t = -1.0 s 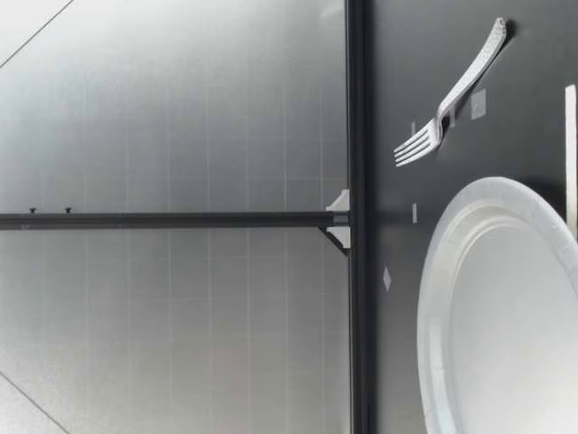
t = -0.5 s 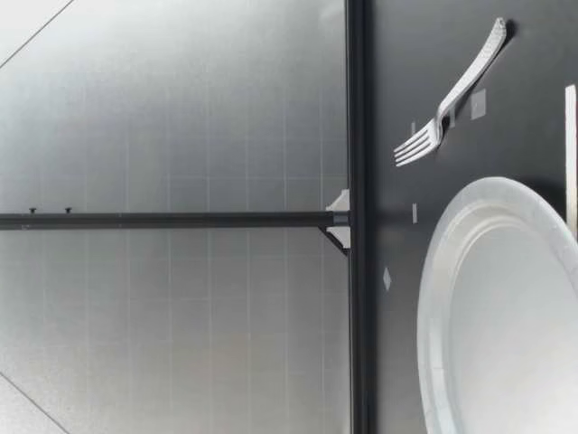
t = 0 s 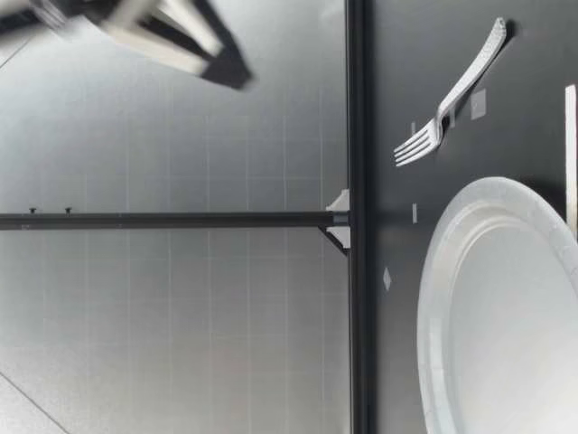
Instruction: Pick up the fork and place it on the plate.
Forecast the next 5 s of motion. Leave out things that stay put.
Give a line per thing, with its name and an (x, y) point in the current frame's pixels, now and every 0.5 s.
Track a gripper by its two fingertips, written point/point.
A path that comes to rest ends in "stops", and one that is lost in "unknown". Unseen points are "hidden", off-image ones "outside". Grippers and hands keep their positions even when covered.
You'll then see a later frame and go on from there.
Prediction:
silver fork: (449, 101) (449, 101) (449, 101) (449, 101) (385, 132) (321, 163) (252, 203) (162, 279) (72, 355) (38, 395) (40, 412)
left gripper: (244, 85)/(249, 78) (398, 110)/(401, 89) (406, 113)/(405, 91) (435, 113)/(432, 90) (376, 143)/(375, 125) (317, 172)/(318, 160) (249, 212)/(251, 203) (146, 291)/(150, 280) (42, 369)/(48, 357) (1, 410)/(8, 398) (2, 426)/(10, 414)
right gripper: outside outside outside outside outside outside outside outside (118, 387)/(150, 372) (129, 385)/(153, 372) (148, 381)/(159, 372)

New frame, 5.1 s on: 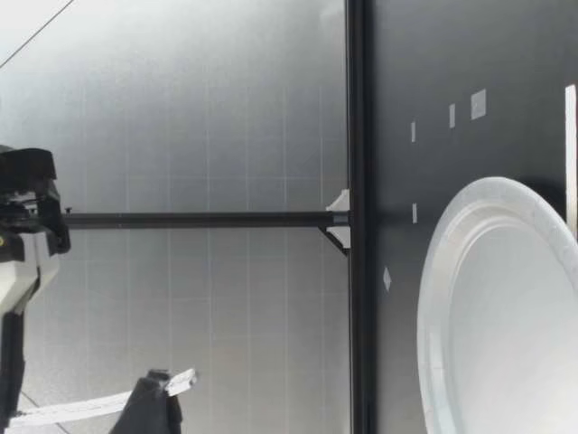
silver fork: (41, 416) hidden hidden hidden hidden (519, 432) (521, 428) (521, 432) hidden hidden hidden
left gripper: (2, 429)/(10, 417) (20, 362)/(41, 349) (37, 294)/(72, 282) (55, 236)/(100, 225) (69, 222)/(116, 214) (73, 220)/(121, 211) (75, 219)/(123, 210) (82, 215)/(134, 205) (81, 215)/(133, 205) (94, 209)/(142, 200) (77, 163)/(120, 168)

